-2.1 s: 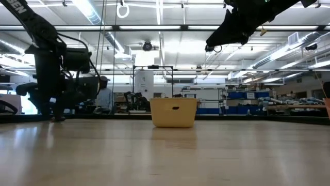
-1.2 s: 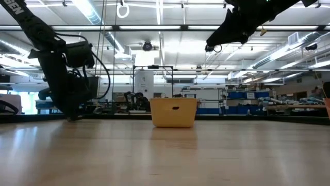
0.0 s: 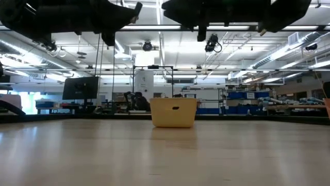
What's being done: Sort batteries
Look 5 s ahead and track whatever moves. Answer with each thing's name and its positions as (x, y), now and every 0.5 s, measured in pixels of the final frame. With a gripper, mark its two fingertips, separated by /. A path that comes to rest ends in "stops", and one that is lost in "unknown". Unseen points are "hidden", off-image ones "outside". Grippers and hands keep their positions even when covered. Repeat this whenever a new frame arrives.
black and copper battery: (137, 12) (140, 7) (150, 3) hidden hidden hidden (222, 26) hidden hidden hidden hidden
robot's left gripper: (138, 16)/(137, 14) (141, 9)/(140, 7) (150, 3)/(149, 0) (151, 4)/(151, 1) (152, 7)/(151, 2) (153, 15)/(152, 10) (153, 19)/(152, 14) stops
robot's right gripper: (163, 7)/(165, 13) outside/(153, 4) outside/(152, 1) outside outside outside (216, 21)/(217, 24) (296, 54)/(297, 57) outside outside outside

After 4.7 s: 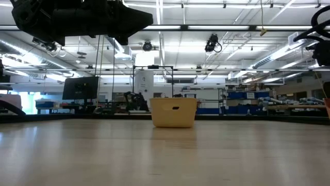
robot's left gripper: (153, 21)/(153, 17) (153, 21)/(153, 17) (153, 21)/(153, 17) (153, 21)/(153, 17) (151, 16)/(151, 11) (142, 13)/(141, 9) (139, 13)/(138, 12) (133, 14)/(133, 14) (131, 12)/(131, 12) stops
robot's right gripper: outside outside outside outside outside (329, 79)/(329, 79) (261, 67)/(261, 67) (207, 50)/(207, 50) (201, 52)/(201, 52) (202, 44)/(202, 44) (202, 43)/(202, 43)

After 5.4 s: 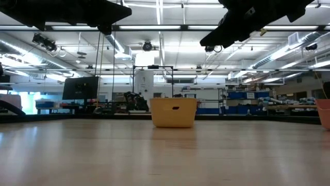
robot's left gripper: (131, 12)/(131, 11) (131, 12)/(131, 11) (131, 12)/(131, 12) (131, 12)/(131, 12) (131, 12)/(131, 11) (122, 6)/(122, 5) (121, 8)/(121, 7) outside (109, 21)/(109, 21) (90, 28)/(89, 27) (88, 37)/(88, 36)
robot's right gripper: (202, 43)/(202, 43) (202, 43)/(202, 43) (202, 43)/(202, 43) (202, 43)/(202, 43) (202, 43)/(202, 43) (207, 37)/(207, 37) (223, 40)/(223, 40) (249, 33)/(248, 33) (262, 31)/(262, 31) (270, 26)/(270, 26) (258, 46)/(258, 46)

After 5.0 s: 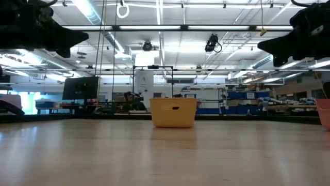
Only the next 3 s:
robot's left gripper: (88, 37)/(88, 36) (89, 42)/(89, 42) (90, 53)/(90, 52) stops
robot's right gripper: (258, 46)/(258, 46) (254, 52)/(254, 52) (251, 58)/(251, 58) (250, 67)/(250, 67) stops

